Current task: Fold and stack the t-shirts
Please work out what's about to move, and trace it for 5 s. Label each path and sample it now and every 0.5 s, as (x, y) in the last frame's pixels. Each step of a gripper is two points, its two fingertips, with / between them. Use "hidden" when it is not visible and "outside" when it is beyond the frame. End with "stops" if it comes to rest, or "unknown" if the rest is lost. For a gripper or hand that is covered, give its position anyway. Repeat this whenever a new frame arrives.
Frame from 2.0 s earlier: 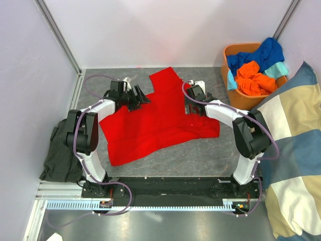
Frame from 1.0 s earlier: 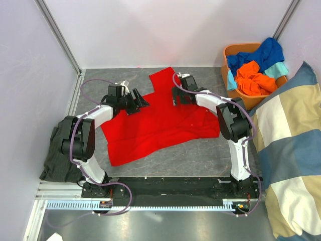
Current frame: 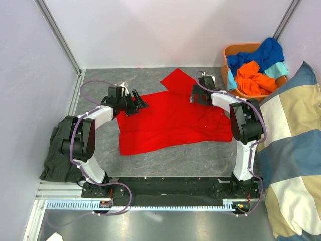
robot's right gripper: (194, 102)/(208, 104) (197, 112)/(212, 114) (198, 87)/(214, 89) (209, 123)/(224, 129) (214, 134)/(224, 140) (213, 137)/(220, 141) (213, 139)/(216, 141) (213, 138)/(213, 138) (204, 130)/(204, 130) (198, 120)/(198, 120) (193, 115)/(197, 116)

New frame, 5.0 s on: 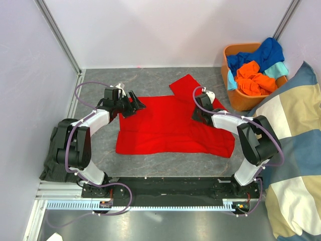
red t-shirt: (177, 122) (177, 122) (177, 122) (177, 122) (177, 122) (177, 123) (178, 124) (180, 126) (181, 128) (179, 130) (175, 132)
robot's left gripper: (136, 112)/(145, 107) (133, 114)/(142, 108) (132, 130)/(141, 125) (134, 142)/(143, 136) (126, 150)/(137, 142) (118, 156)/(130, 147) (116, 158)/(127, 149) (118, 136)/(129, 126) (126, 142)/(138, 133) (126, 146)/(138, 138) (117, 154)/(128, 145)
robot's right gripper: (194, 116)/(196, 116) (201, 105)/(213, 108) (206, 133)/(218, 137) (205, 136)/(217, 139) (204, 137)/(216, 141) (205, 137)/(219, 142) (207, 146)/(221, 151) (204, 130)/(220, 136) (205, 130)/(220, 135) (205, 130)/(220, 135) (204, 133)/(220, 137)

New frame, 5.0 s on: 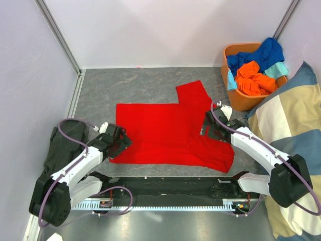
robot's left gripper: (119, 152)/(130, 143) (112, 158)/(124, 148) (116, 126)/(128, 116) (117, 134)/(129, 125) (117, 135)/(130, 126) (117, 136)/(129, 127) (117, 137)/(129, 128) (117, 136)/(130, 127) (110, 111)/(120, 105) (112, 108)/(119, 104) (111, 108)/(118, 105)
robot's right gripper: (204, 133)/(220, 137) (203, 128)/(219, 132) (193, 88)/(209, 90) (195, 86)/(209, 87) (192, 83)/(205, 84) (193, 83)/(202, 84) (193, 83)/(199, 84) (195, 85)/(195, 85) stops

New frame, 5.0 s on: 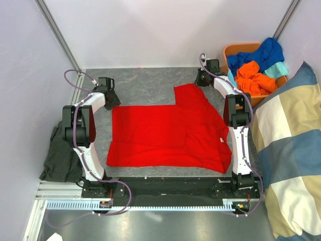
red t-shirt: (173, 133) (173, 133) (173, 133) (173, 133) (173, 134) (172, 135) (171, 138) (171, 142) (171, 145) stops
robot's left gripper: (111, 108)/(118, 105) (112, 108)/(118, 105) (115, 108)/(115, 108) (115, 108)/(115, 108) (116, 107)/(116, 107) (115, 102)/(115, 102) (112, 112)/(112, 112) (108, 116)/(108, 116) (108, 130)/(108, 130) (108, 134)/(108, 134) (107, 136)/(107, 136)
robot's right gripper: (195, 85)/(195, 85) (194, 85)/(194, 85) (194, 85)/(194, 85) (196, 87)/(196, 87) (204, 84)/(204, 84) (207, 92)/(207, 92) (219, 108)/(219, 108) (220, 129)/(220, 129) (220, 135)/(220, 135) (218, 142)/(218, 142) (218, 146)/(218, 146)

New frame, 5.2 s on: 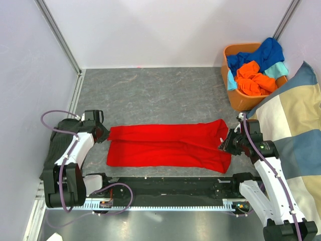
robot's left gripper: (107, 136)/(107, 136) (108, 142)/(108, 142) (105, 148)/(112, 140) (94, 137)/(104, 123) (93, 136)/(104, 122) (95, 137)/(105, 123) (96, 137)/(106, 123) (97, 137)/(107, 124) stops
robot's right gripper: (219, 148)/(219, 148) (218, 150)/(218, 150) (213, 152)/(222, 156) (213, 146)/(223, 151) (209, 132)/(218, 136) (201, 134)/(208, 136) (200, 140)/(206, 142) (200, 142)/(205, 143) (202, 142)/(202, 142) (201, 145)/(201, 145) (197, 151)/(197, 151)

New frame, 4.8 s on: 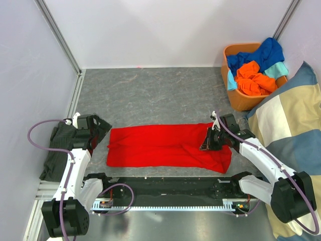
robot's left gripper: (99, 139)/(109, 125) (100, 139)/(110, 126) (100, 140)/(110, 127) (100, 139)/(110, 126) (102, 131)/(113, 120) (105, 131)/(116, 120) (105, 131)/(116, 121) (105, 132)/(116, 121) (105, 133)/(117, 122) (106, 134)/(115, 125) (108, 133)/(113, 128)
robot's right gripper: (200, 149)/(200, 149) (193, 155)/(193, 155) (185, 162)/(190, 162) (181, 148)/(191, 148) (207, 119)/(215, 120) (221, 120)/(229, 123) (218, 123)/(226, 126) (219, 124)/(223, 125) (221, 123)/(221, 123) stops

